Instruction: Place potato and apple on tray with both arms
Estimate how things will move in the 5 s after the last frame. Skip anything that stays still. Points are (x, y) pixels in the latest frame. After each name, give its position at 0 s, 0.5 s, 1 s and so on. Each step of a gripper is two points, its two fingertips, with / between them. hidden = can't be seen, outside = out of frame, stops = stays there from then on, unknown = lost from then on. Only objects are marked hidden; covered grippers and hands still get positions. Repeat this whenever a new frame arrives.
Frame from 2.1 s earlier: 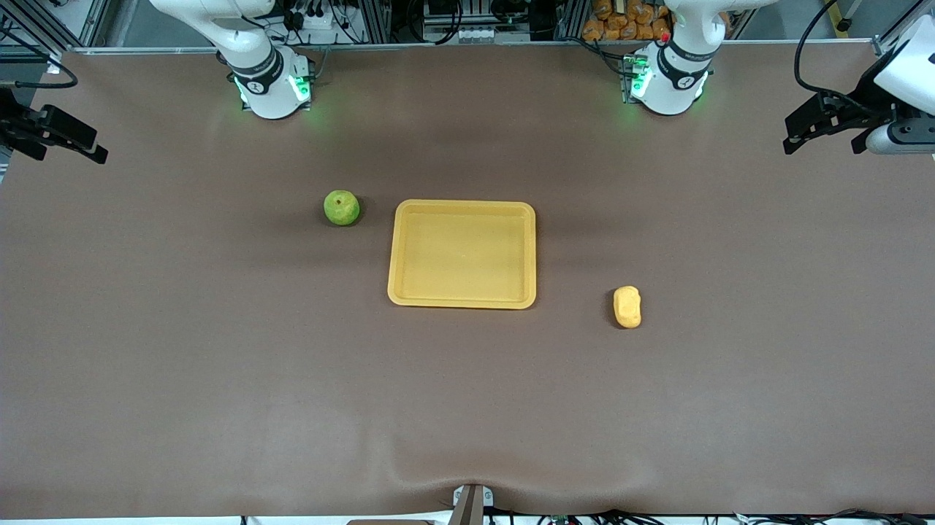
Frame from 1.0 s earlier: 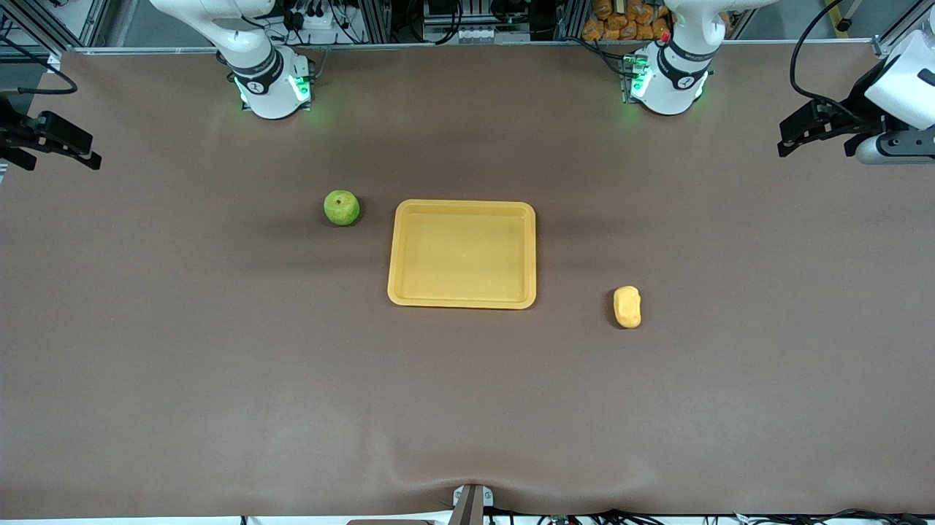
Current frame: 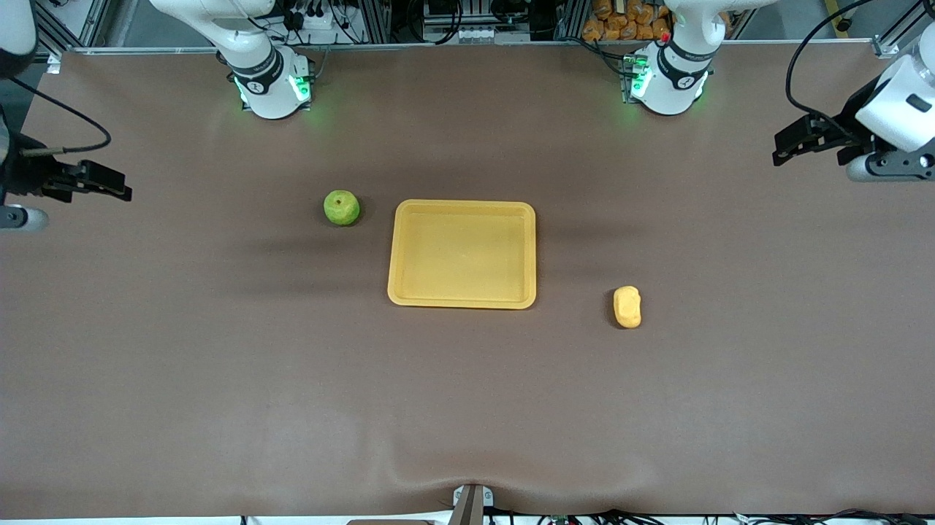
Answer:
robot's left gripper: (781, 165)/(846, 163) (766, 199)/(827, 198) (755, 214)/(813, 213) (738, 243)/(791, 243) (726, 253)/(776, 252) (689, 273)/(735, 271) (657, 285)/(700, 283) (635, 292)/(676, 289) (624, 299)/(663, 296) (624, 305)/(656, 302) (623, 307)/(645, 304)
robot's right gripper: (73, 197)/(129, 195) (100, 218)/(151, 216) (123, 238)/(172, 235) (156, 247)/(204, 245) (201, 254)/(248, 254) (233, 250)/(278, 254) (263, 242)/(305, 247) (286, 221)/(326, 226) (303, 209)/(342, 213) (316, 201)/(355, 206) (317, 204)/(354, 209)

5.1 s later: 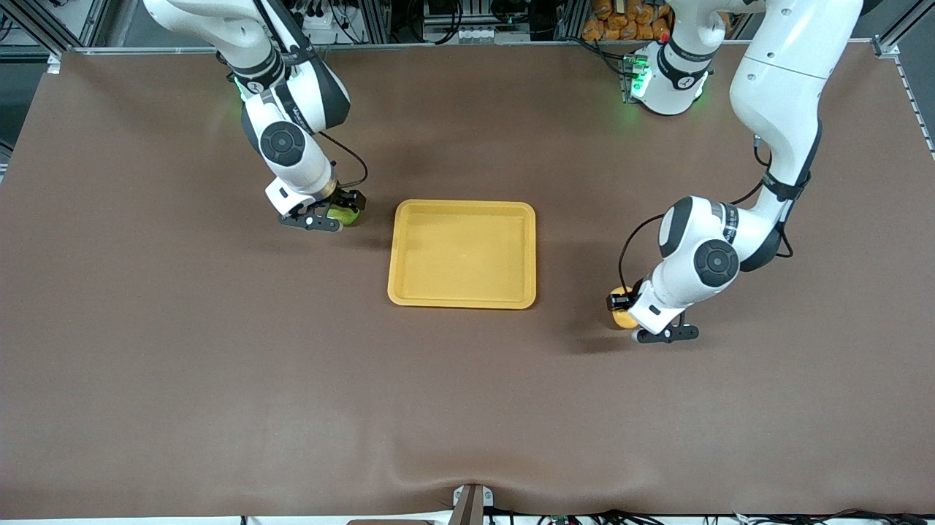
green apple: (342, 207) (342, 207) (343, 208) (344, 209) (345, 209) (347, 212) (351, 215) (362, 220) (385, 230) (407, 241) (412, 243)
yellow potato: (625, 308) (583, 286) hidden hidden hidden hidden hidden hidden (511, 258) stops
robot's left gripper: (622, 307)/(644, 305) (579, 282)/(603, 284) (518, 251)/(540, 254) (500, 247)/(522, 248) (500, 250)/(523, 250) (503, 253)/(526, 254) (506, 257)/(532, 257) (500, 259)/(538, 259) (553, 277)/(599, 272) (643, 275)/(695, 270) (736, 249)/(797, 243)
robot's right gripper: (317, 204)/(354, 209) (317, 205)/(354, 210) (318, 207)/(354, 211) (325, 208)/(357, 213) (327, 208)/(358, 211) (328, 210)/(360, 214) (331, 214)/(365, 220) (342, 218)/(376, 224) (369, 224)/(402, 232) (392, 238)/(424, 248) (401, 241)/(432, 251)

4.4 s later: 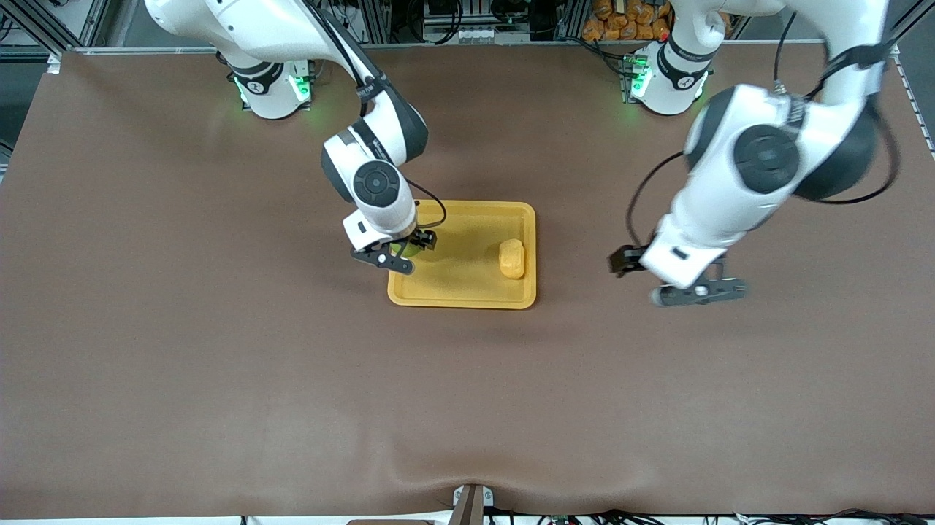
robot's left gripper: (623, 276)/(674, 270) (724, 254)/(783, 249) (772, 236)/(838, 232) (788, 196)/(857, 191) (797, 161)/(868, 158) (793, 153)/(863, 150) (802, 151)/(872, 147) (797, 153)/(867, 150) (791, 153)/(860, 151) stops
robot's right gripper: (389, 236)/(421, 245) (400, 241)/(431, 251) (401, 244)/(435, 255) (398, 242)/(434, 254) (385, 240)/(422, 254) (362, 249)/(402, 268) (324, 252)/(365, 276) (253, 269)/(293, 296) (173, 252)/(217, 275) (106, 225)/(153, 246) (40, 195)/(95, 202)

